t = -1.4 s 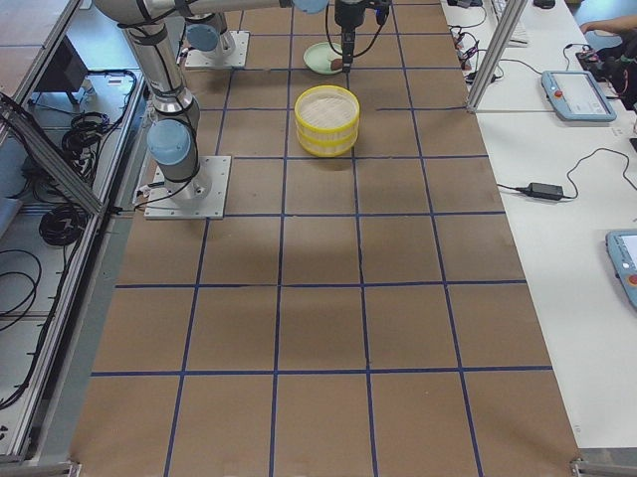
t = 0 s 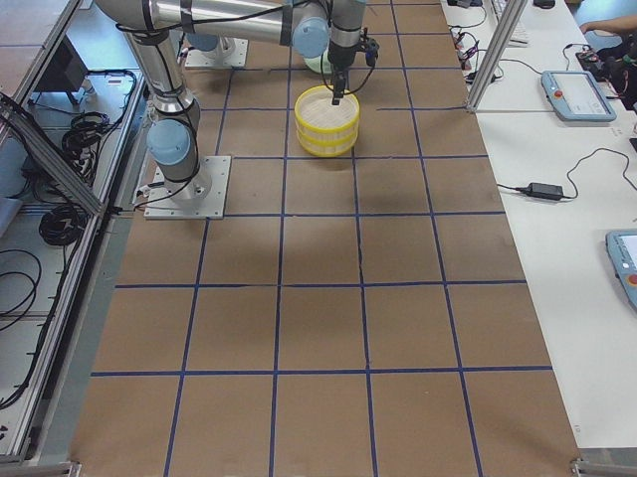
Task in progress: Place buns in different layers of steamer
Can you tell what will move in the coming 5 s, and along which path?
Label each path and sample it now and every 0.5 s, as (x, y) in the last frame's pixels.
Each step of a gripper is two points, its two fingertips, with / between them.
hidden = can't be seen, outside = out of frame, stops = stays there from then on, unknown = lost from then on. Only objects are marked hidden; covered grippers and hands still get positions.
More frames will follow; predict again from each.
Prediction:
yellow steamer layer: (326, 113) (326, 113) (326, 113) (327, 113) (328, 115) (332, 124) (337, 134) (340, 143) (339, 149) stops
robot's left gripper: (330, 12)/(329, 24) (334, 33)/(332, 46) (337, 35)/(335, 48) (339, 33)/(339, 47) (340, 32)/(341, 45) (332, 38)/(334, 51) (329, 44)/(330, 53) (331, 48)/(331, 49) (336, 35)/(336, 35) (333, 48)/(333, 48) (329, 78)/(329, 78)
robot's right gripper: (334, 85)/(335, 104) (330, 120)/(330, 139) (328, 126)/(328, 144) (329, 130)/(329, 143) (330, 136)/(330, 138) (332, 132)/(332, 134) (342, 137)/(342, 138) (347, 166)/(348, 168) (347, 174)/(347, 176) (343, 178)/(344, 180) (343, 178)/(343, 180)

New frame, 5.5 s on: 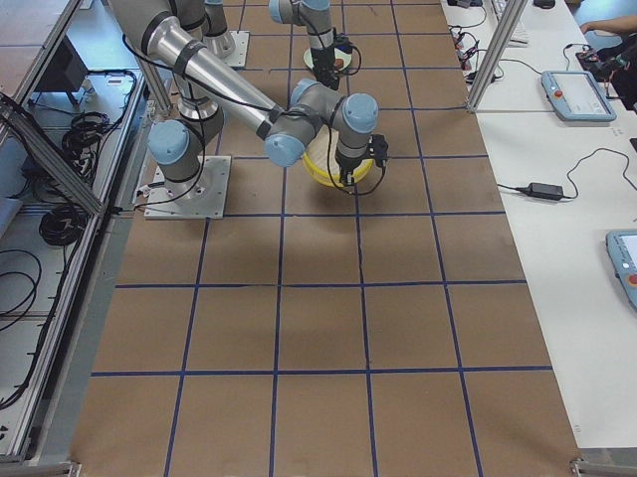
yellow steamer layer: (337, 154) (335, 137) (333, 121) (333, 117) (333, 114) (332, 111) (331, 113) stops
robot's left gripper: (327, 95)/(331, 98) (334, 77)/(339, 89) (345, 47)/(347, 62) (341, 42)/(342, 56) (336, 46)/(338, 60) (337, 47)/(339, 60) (335, 52)/(337, 64) (333, 59)/(334, 63) (337, 56)/(337, 57) (339, 51)/(340, 52) (342, 61)/(343, 62)
robot's right gripper: (343, 179)/(343, 181) (343, 175)/(343, 177) (341, 147)/(341, 149) (340, 130)/(340, 131) (338, 132)/(339, 134) (337, 132)/(338, 133) (335, 134)/(335, 135) (334, 134)/(334, 136) (333, 133)/(333, 135) (335, 132)/(336, 138) (350, 94)/(354, 113)

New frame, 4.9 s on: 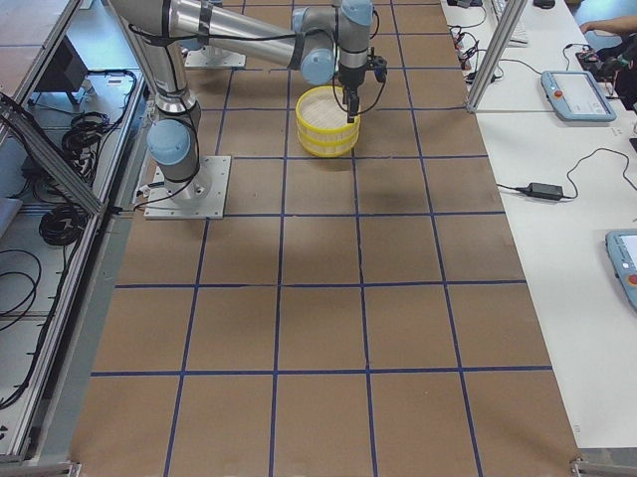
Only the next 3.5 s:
brown bun: hidden (335, 85) (329, 92) (318, 104) (310, 112) stops
robot's left gripper: (342, 59)/(343, 60) (338, 74)/(339, 75) (328, 79)/(337, 83) (343, 55)/(350, 65) (343, 9)/(346, 20) outside outside outside
robot's right gripper: (347, 104)/(351, 121) (350, 62)/(354, 82) (347, 55)/(349, 75) stops

